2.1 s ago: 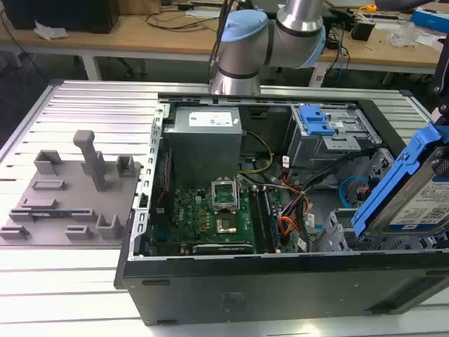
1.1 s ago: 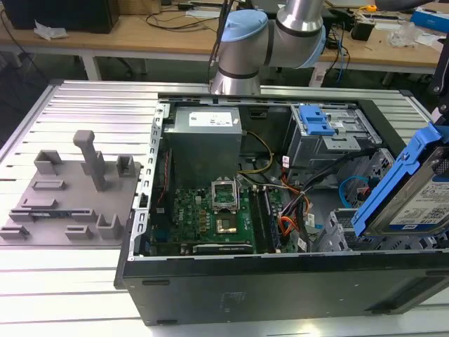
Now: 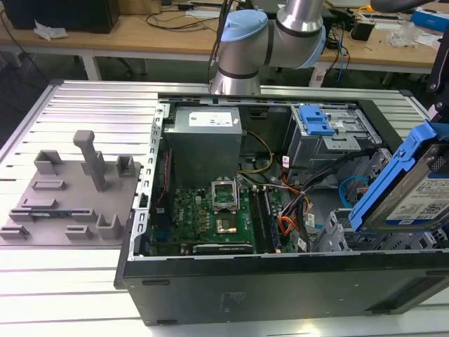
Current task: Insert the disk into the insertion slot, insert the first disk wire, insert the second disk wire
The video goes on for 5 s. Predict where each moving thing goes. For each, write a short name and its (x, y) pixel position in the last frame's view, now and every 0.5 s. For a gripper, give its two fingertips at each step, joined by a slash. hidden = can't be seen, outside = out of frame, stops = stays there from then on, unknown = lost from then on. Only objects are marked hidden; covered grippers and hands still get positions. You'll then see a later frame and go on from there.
hard disk in blue caddy: (427, 180) (426, 180) (424, 179) (422, 179) (421, 178) (420, 178) (419, 175) (417, 170) (416, 165) stops
gripper: (427, 149)/(443, 170) (428, 149)/(444, 170) (422, 148)/(437, 169) (421, 148)/(437, 169) (419, 147)/(434, 168) (419, 147)/(434, 168) (416, 144)/(432, 165) (412, 139)/(427, 159) (410, 133)/(425, 152) stops

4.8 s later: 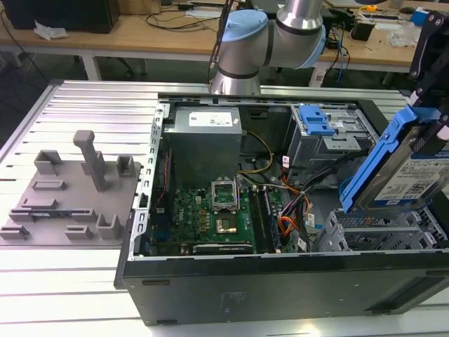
hard disk in blue caddy: (415, 163) (415, 164) (415, 164) (414, 165) (414, 166) (413, 168) (412, 170) (411, 172) (409, 174) (408, 176) (405, 179)
gripper: (410, 132)/(424, 151) (410, 133)/(424, 151) (410, 133)/(424, 152) (409, 134)/(423, 153) (408, 136)/(422, 155) (407, 138)/(421, 157) (407, 140)/(421, 159) (406, 143)/(419, 162) (405, 146)/(418, 164) (405, 146)/(418, 165) (404, 149)/(416, 168)

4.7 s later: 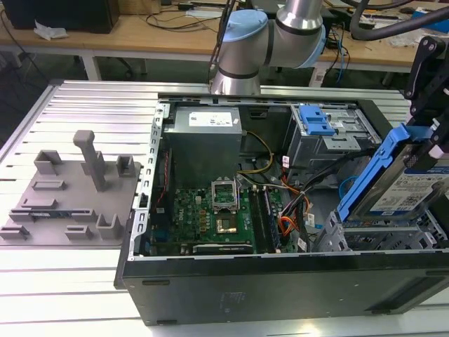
hard disk in blue caddy: (407, 177) (405, 180) (402, 183) (397, 191) (390, 200) (379, 214) (365, 234) (356, 246) stops
gripper: (404, 147)/(417, 166) (403, 150)/(416, 169) (401, 153)/(413, 172) (398, 156)/(410, 175) (393, 165)/(404, 184) (387, 165)/(403, 193) (385, 160)/(407, 196) (385, 160)/(407, 197) (385, 160)/(407, 197) (381, 155)/(403, 189) (380, 156)/(404, 187)

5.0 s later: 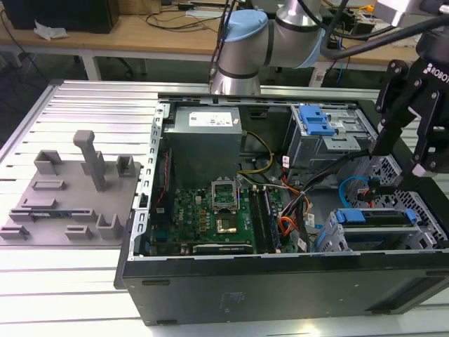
gripper: (380, 156)/(404, 187) (385, 157)/(410, 186) (384, 168)/(412, 196) (386, 169)/(414, 197) (406, 170)/(436, 197) (412, 171)/(441, 198) (402, 170)/(427, 195) (391, 162)/(413, 184) (386, 163)/(408, 185) (383, 168)/(405, 190) (385, 172)/(407, 194)

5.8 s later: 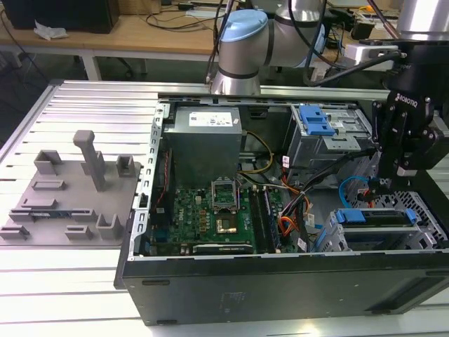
gripper: (385, 178)/(397, 190) (383, 179)/(394, 190) (382, 182)/(393, 193) (381, 182)/(392, 193) (381, 182)/(392, 193) (381, 182)/(391, 193) (381, 183)/(389, 190) (381, 183)/(388, 191) (380, 182)/(388, 189) (383, 185)/(385, 187) (386, 185)/(389, 187)

